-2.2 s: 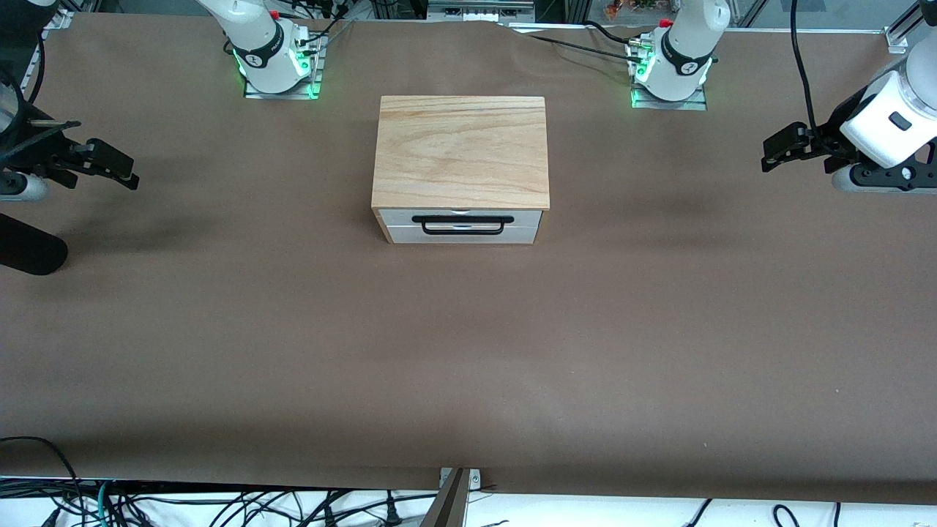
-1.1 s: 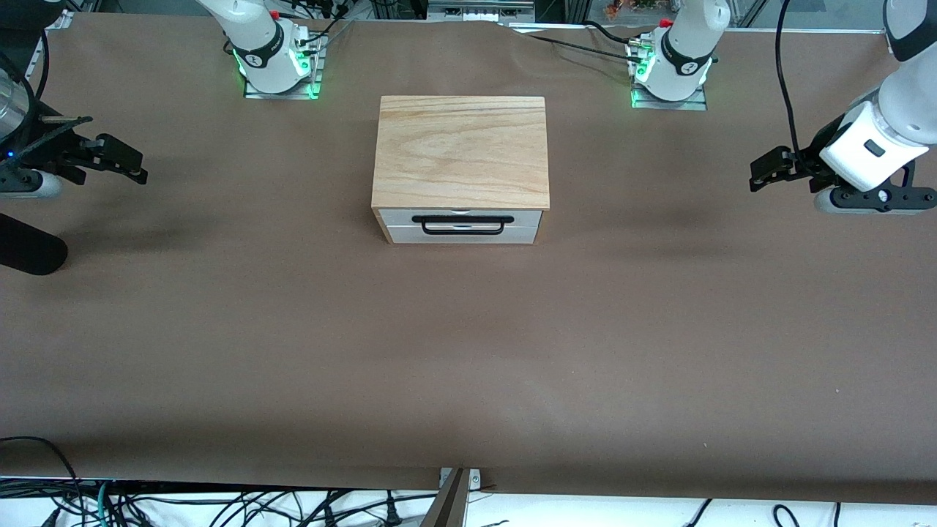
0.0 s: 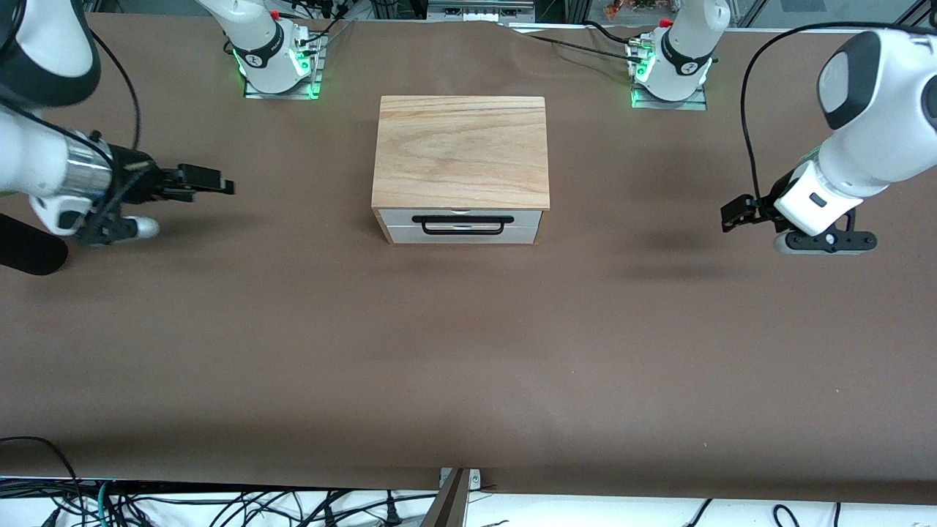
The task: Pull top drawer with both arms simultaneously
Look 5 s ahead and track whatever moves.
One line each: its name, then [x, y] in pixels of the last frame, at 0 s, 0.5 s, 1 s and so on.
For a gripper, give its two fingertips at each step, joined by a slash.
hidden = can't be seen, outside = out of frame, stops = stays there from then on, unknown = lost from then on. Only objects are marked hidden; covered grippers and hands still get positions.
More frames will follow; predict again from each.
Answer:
robot's left gripper: [724, 227]/[773, 228] [686, 247]/[729, 248] [620, 252]/[649, 253] [560, 250]/[575, 258] [524, 237]/[529, 253] [507, 233]/[508, 251] [496, 231]/[496, 244] [492, 231]/[492, 243] stops
robot's right gripper: [198, 196]/[235, 189] [275, 219]/[297, 207] [338, 241]/[344, 224] [412, 245]/[410, 231] [427, 240]/[425, 231] [432, 236]/[431, 230] stops

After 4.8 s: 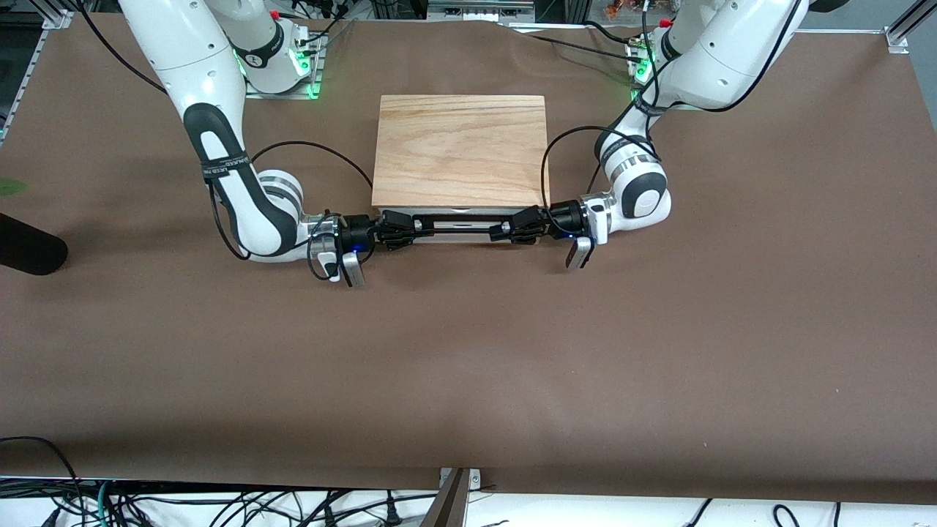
robot's right gripper: [435, 229]/[435, 225] [435, 229]/[435, 225] [435, 230]/[435, 225] [435, 232]/[436, 228] [435, 236]/[435, 232] [435, 240]/[435, 236] [434, 247]/[434, 243] stops

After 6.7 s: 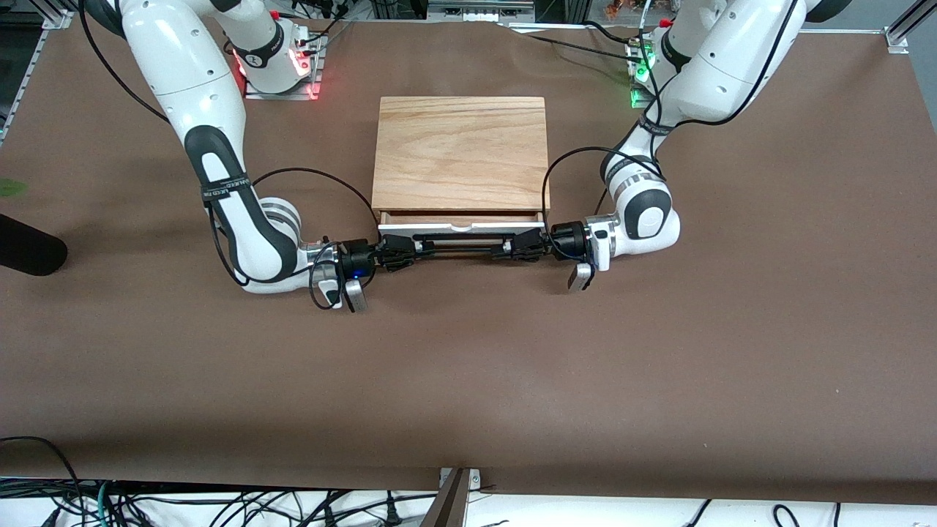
white-fronted wooden drawer with black handle: [461, 183] [460, 188] [460, 190] [460, 196] [460, 202] [460, 207] stops
robot's left gripper: [491, 251]/[491, 254] [488, 258]/[488, 261] [488, 261]/[488, 264] [488, 265]/[488, 268] [489, 271]/[489, 274] [489, 278]/[489, 281] [489, 280]/[489, 282] [498, 279]/[498, 284] [511, 276]/[512, 285] [528, 283]/[527, 292] [583, 273]/[588, 286]
robot's right gripper: [435, 249]/[435, 246] [431, 256]/[431, 252] [431, 258]/[431, 255] [431, 262]/[431, 259] [431, 268]/[432, 265] [431, 276]/[432, 273] [431, 278]/[432, 275] [407, 303]/[407, 300] [378, 316]/[377, 304] [330, 315]/[343, 300] [235, 292]/[268, 269]

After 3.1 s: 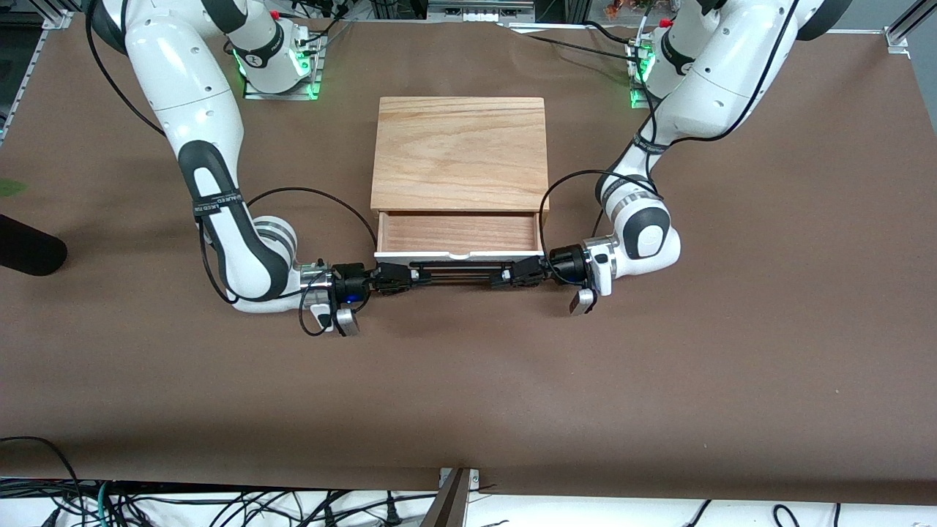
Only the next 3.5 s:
robot's left gripper: [489, 280]/[489, 282] [500, 279]/[501, 284] [512, 275]/[514, 285] [533, 284]/[533, 293] [595, 267]/[601, 280] [668, 222]/[698, 238] [738, 173]/[784, 188] [806, 140]/[872, 149]
robot's right gripper: [431, 278]/[432, 275] [393, 312]/[393, 308] [372, 317]/[373, 303] [319, 313]/[335, 297] [214, 285]/[250, 261] [121, 224]/[172, 204] [88, 166]/[145, 161] [101, 172]/[155, 176]

